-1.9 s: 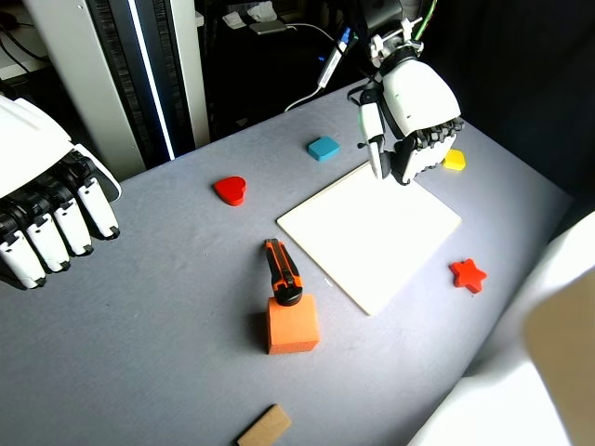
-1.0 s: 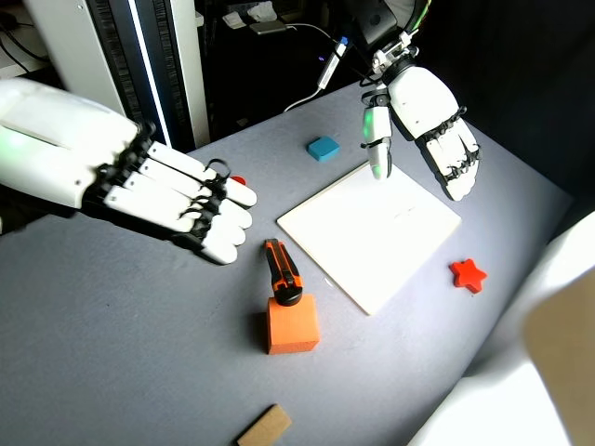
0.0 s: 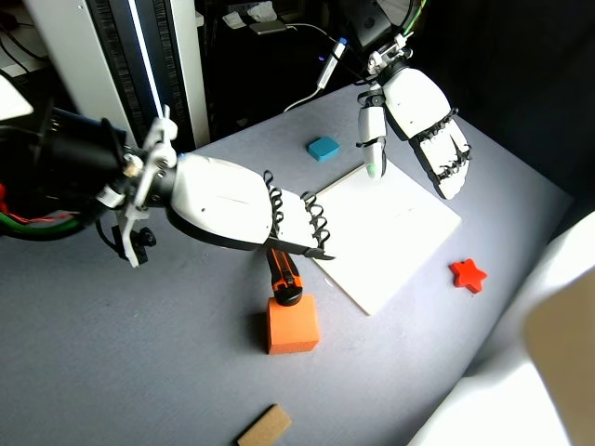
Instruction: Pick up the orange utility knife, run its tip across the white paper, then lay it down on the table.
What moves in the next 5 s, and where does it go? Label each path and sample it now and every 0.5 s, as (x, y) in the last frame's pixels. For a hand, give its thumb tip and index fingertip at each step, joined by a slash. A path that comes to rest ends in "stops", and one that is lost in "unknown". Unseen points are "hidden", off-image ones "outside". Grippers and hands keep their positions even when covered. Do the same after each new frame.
orange and black utility knife: (284, 271) (284, 271) (284, 271) (284, 271) (285, 270) (282, 263) (280, 255) (278, 249) hidden hidden hidden
left robot hand: (265, 225)/(325, 216) (268, 241)/(329, 231) (271, 256)/(333, 247) (278, 265)/(346, 252) (276, 269)/(338, 259) (272, 272)/(322, 262) (269, 280)/(302, 263) (278, 282)/(299, 257) (305, 274)/(329, 246) (334, 269)/(356, 237) (348, 272)/(372, 240)
right robot hand: (375, 177)/(446, 197) (369, 178)/(440, 198) (363, 178)/(433, 200) (370, 180)/(440, 200) stops

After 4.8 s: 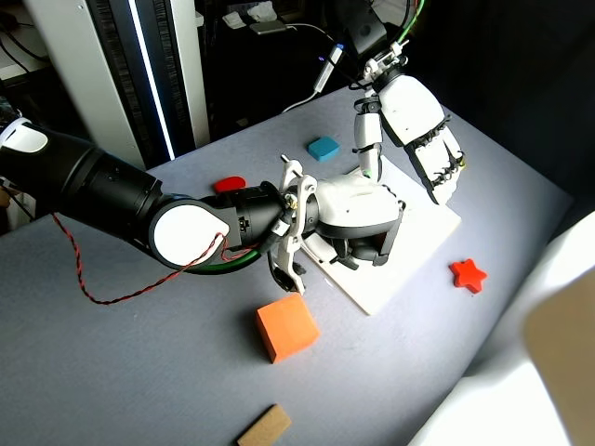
orange cube: (287, 328) (284, 326) (283, 325) (286, 323) (287, 322) (287, 322) (282, 329) (275, 341) stops
left robot hand: (351, 266)/(373, 232) (343, 281)/(371, 253) (339, 287)/(372, 263) (342, 279)/(377, 257) (342, 271)/(376, 248) (341, 271)/(371, 242) (343, 290)/(372, 257) (327, 301)/(357, 270) (296, 290)/(325, 260) (266, 278)/(293, 250) (246, 275)/(274, 247)

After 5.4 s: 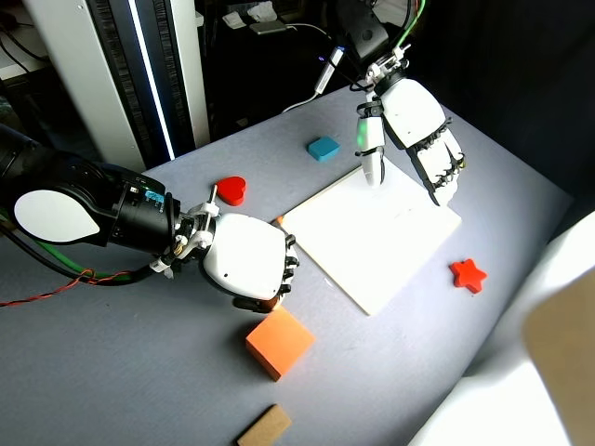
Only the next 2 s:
orange and black utility knife: (263, 264) (254, 260) (250, 265) stops
orange cube: (280, 343) (295, 344) stops
left robot hand: (244, 283)/(273, 253) (249, 265)/(297, 256) (249, 241)/(311, 236) (211, 203)/(251, 225) (172, 193)/(176, 230)
right robot hand: (374, 185)/(441, 204) (374, 185)/(441, 204) (375, 185)/(441, 204) (361, 187)/(414, 200) (344, 184)/(375, 191)

